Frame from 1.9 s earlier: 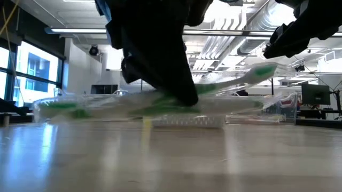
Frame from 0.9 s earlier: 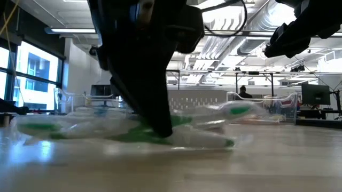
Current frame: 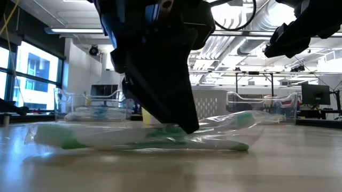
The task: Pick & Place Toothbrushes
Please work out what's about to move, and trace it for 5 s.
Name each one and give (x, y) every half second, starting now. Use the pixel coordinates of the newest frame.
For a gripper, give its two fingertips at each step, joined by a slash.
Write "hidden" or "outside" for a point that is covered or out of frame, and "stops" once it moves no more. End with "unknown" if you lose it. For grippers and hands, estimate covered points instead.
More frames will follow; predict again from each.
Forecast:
green and white wrapped toothbrush: (159, 133) (160, 133) (179, 132) (209, 100) (211, 27) (199, 46) hidden hidden hidden hidden hidden
green and white wrapped toothbrush: (142, 140) (142, 140) (148, 139) (151, 139) stops
robot's left gripper: (180, 133)/(189, 129) (188, 129)/(197, 125) (194, 126)/(194, 126) (222, 94)/(222, 94) (220, 13)/(220, 13) (197, 46)/(197, 46) (198, 76)/(198, 76) (195, 84)/(195, 84) (193, 83)/(199, 82) (193, 83)/(199, 82) (195, 79)/(200, 80)
robot's right gripper: (278, 44)/(268, 54) (278, 44)/(268, 54) (278, 44)/(268, 54) (288, 43)/(275, 54) (307, 43)/(288, 56) (307, 43)/(288, 57) (308, 47)/(289, 59) stops

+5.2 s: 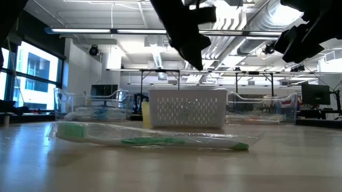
robot's left gripper: (195, 65)/(199, 70) (206, 36)/(207, 43) (213, 26)/(206, 34) (233, 1)/(226, 8) (241, 25)/(234, 32) outside outside outside outside (145, 36)/(124, 24) (135, 108)/(115, 107)
robot's right gripper: (303, 46)/(286, 59) (301, 46)/(285, 59) (301, 46)/(285, 59) (300, 43)/(284, 57) (300, 43)/(284, 57) (300, 42)/(284, 56) (294, 43)/(280, 56) stops

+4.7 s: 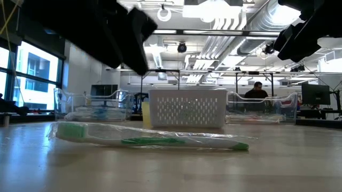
green and white wrapped toothbrush: (151, 139) (151, 139) (151, 139) (150, 139) (152, 140) (157, 142) (156, 124) (174, 75) (195, 53) (198, 58) (195, 69)
robot's left gripper: (142, 71)/(118, 65) (131, 124)/(114, 127) (131, 129)/(117, 134) (127, 145)/(112, 152) (124, 148)/(117, 151) (122, 149)/(120, 150) (123, 136)/(121, 137) (147, 85)/(146, 84) (179, 59)/(180, 59) (190, 63)/(190, 63) (185, 70)/(185, 70)

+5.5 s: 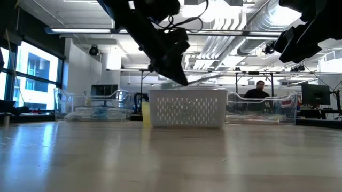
robot's left gripper: (184, 84)/(185, 84) (186, 86)/(187, 86) (185, 86)/(189, 86) (189, 84)/(192, 83) (195, 79)/(195, 78) (195, 79)/(195, 78) (215, 42)/(214, 42) (214, 6)/(213, 6) outside outside outside
robot's right gripper: (298, 47)/(283, 59) (297, 49)/(282, 61) (297, 49)/(282, 61) (297, 49)/(282, 61) (295, 49)/(281, 61) (295, 49)/(281, 61) (285, 40)/(273, 53) outside/(262, 14) outside outside outside

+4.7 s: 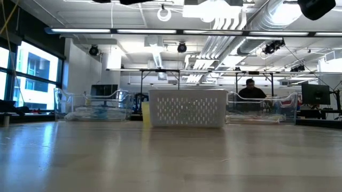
robot's left gripper: outside outside outside (113, 5)/(112, 5) (95, 8)/(94, 8) (82, 13)/(81, 13) (80, 18)/(79, 18) (80, 18)/(79, 18) (80, 19)/(79, 19) (86, 37)/(85, 37) (81, 66)/(80, 66)

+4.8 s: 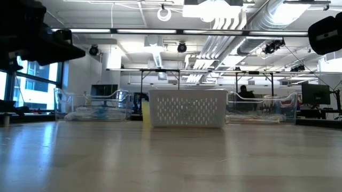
robot's left gripper: (83, 58)/(82, 59) (88, 72)/(87, 73) (91, 72)/(90, 73) stops

